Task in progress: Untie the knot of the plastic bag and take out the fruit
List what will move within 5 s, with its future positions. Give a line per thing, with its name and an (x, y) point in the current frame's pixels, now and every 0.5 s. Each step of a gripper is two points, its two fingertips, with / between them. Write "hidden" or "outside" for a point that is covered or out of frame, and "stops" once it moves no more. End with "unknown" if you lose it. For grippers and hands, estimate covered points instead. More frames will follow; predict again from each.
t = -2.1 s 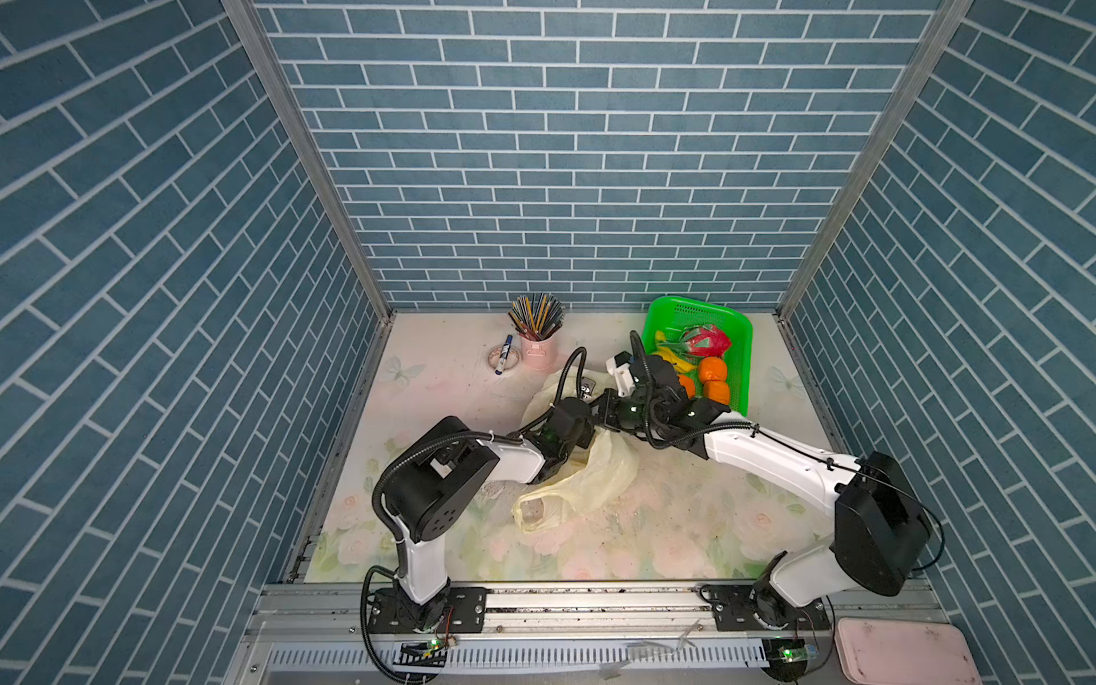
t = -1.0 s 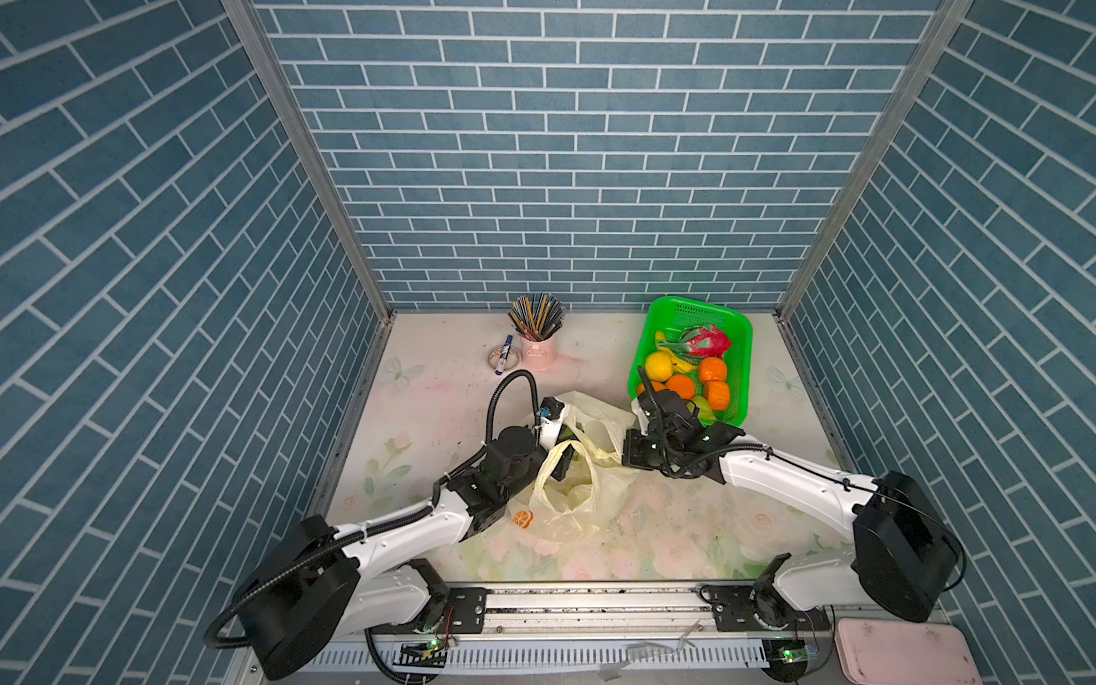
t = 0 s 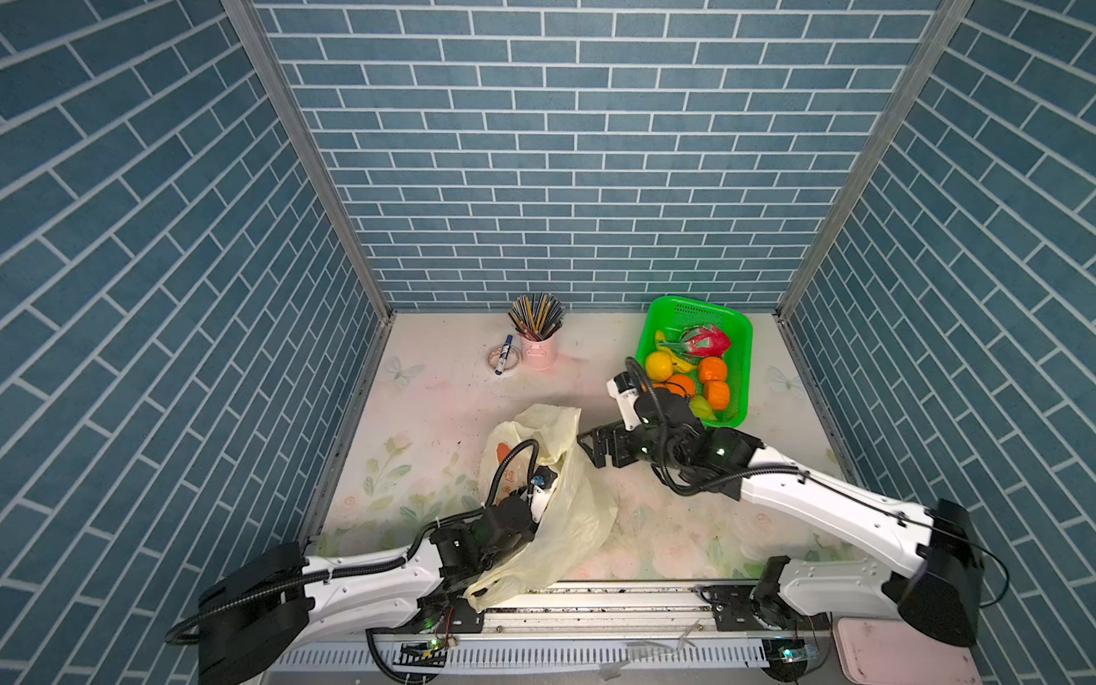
pale yellow plastic bag: (548, 500) (546, 503) (538, 510) (532, 514) (525, 517) (514, 514) (526, 510) (523, 505) (531, 495) (548, 479) (559, 472)
robot's left gripper: (552, 492)/(571, 508) (541, 484)/(566, 500) (503, 460)/(537, 468) (512, 460)/(541, 466) (527, 447)/(560, 454) (540, 455)/(562, 459) (536, 448)/(558, 454) (529, 444)/(552, 449) (531, 431)/(554, 436) (541, 433)/(563, 440) (545, 432)/(566, 438)
robot's right gripper: (579, 438)/(616, 426) (554, 459)/(589, 444) (563, 463)/(571, 460) (554, 472)/(558, 470) (545, 486)/(547, 485) (554, 488)/(557, 486) (579, 466)/(582, 465) (591, 469)/(614, 465) (569, 452)/(594, 448) (595, 439)/(599, 439) (590, 463)/(621, 461)

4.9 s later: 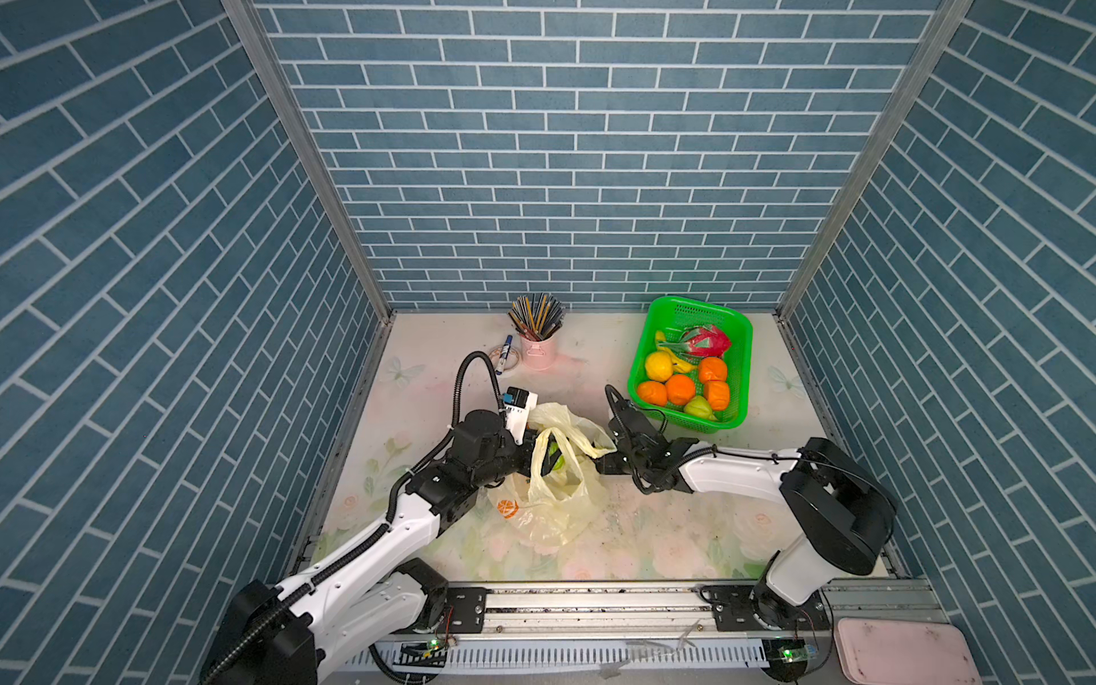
pale yellow plastic bag: (558, 474) (560, 464) (561, 457) (564, 451) (564, 446) (563, 455) (562, 468) (567, 476) (574, 468) stops
round green fruit: (551, 457) (550, 438) (557, 431) (558, 423) (557, 412) (560, 425) (563, 445) (563, 453) (571, 443) stops
robot's left gripper: (547, 435)/(568, 441) (540, 424)/(563, 428) (546, 415)/(567, 418) (551, 414)/(571, 413) (551, 412)/(575, 409) (535, 413)/(565, 412) (525, 411)/(558, 410) (525, 416)/(550, 414) (517, 421)/(545, 418) (534, 397)/(562, 398) (560, 427)/(586, 428)
robot's right gripper: (586, 456)/(613, 456) (593, 444)/(617, 440) (558, 454)/(572, 453) (549, 441)/(564, 440) (552, 430)/(560, 428) (551, 441)/(561, 439) (557, 464)/(568, 460) (559, 477)/(569, 470) (570, 456)/(580, 450) stops

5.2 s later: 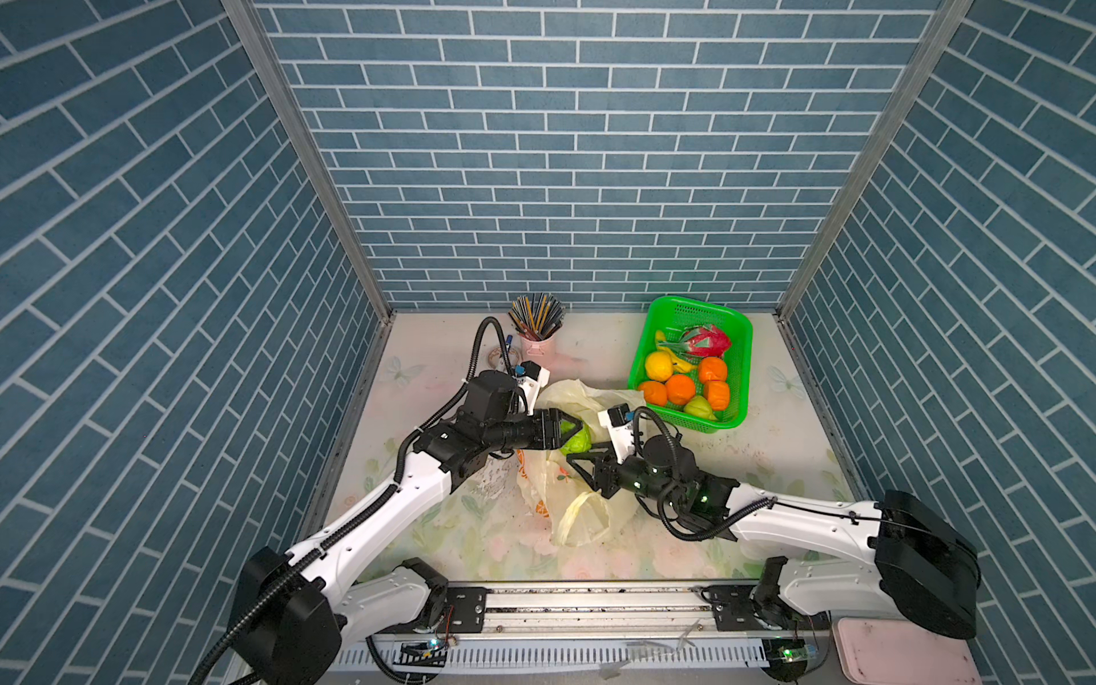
round green fruit: (574, 437) (560, 474) (554, 478) (552, 476) (550, 470) (550, 460) (550, 450) (593, 417) (684, 364) (711, 370) (690, 363)
robot's left gripper: (563, 426)/(582, 426) (562, 417)/(577, 418) (562, 402)/(576, 403) (545, 506)/(559, 506) (546, 533)/(556, 532) (543, 530)/(553, 529) (535, 528)/(546, 526) (533, 495)/(562, 493) (516, 431)/(557, 442) (509, 383)/(549, 397) (510, 385)/(547, 404)
robot's right gripper: (568, 458)/(579, 450) (580, 460)/(601, 447) (590, 445)/(609, 434) (551, 450)/(576, 444) (547, 479)/(576, 470) (542, 484)/(567, 478) (534, 463)/(557, 459) (574, 405)/(593, 403) (682, 347)/(705, 356) (701, 365)/(722, 374) (681, 350)/(708, 361)

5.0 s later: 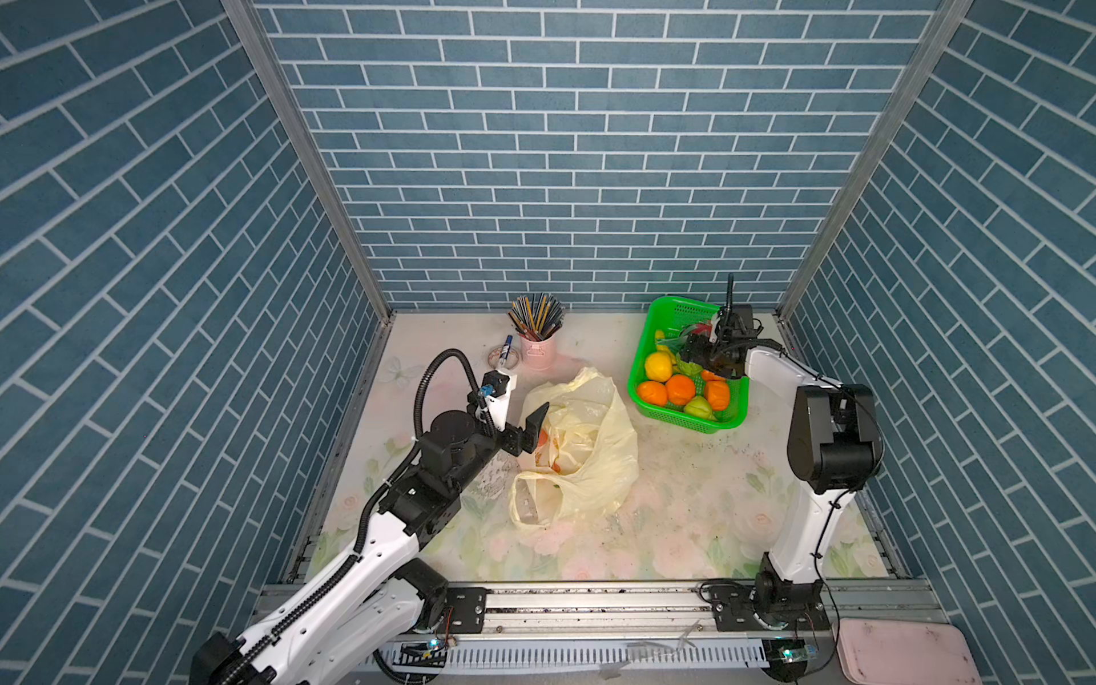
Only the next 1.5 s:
robot's left gripper: (509, 385)/(547, 404) (436, 408)/(479, 409) (425, 416)/(465, 414) (437, 399)/(474, 400)
robot's right gripper: (681, 350)/(708, 361) (743, 381)/(778, 395) (738, 412)/(776, 421) (736, 402)/(778, 410)

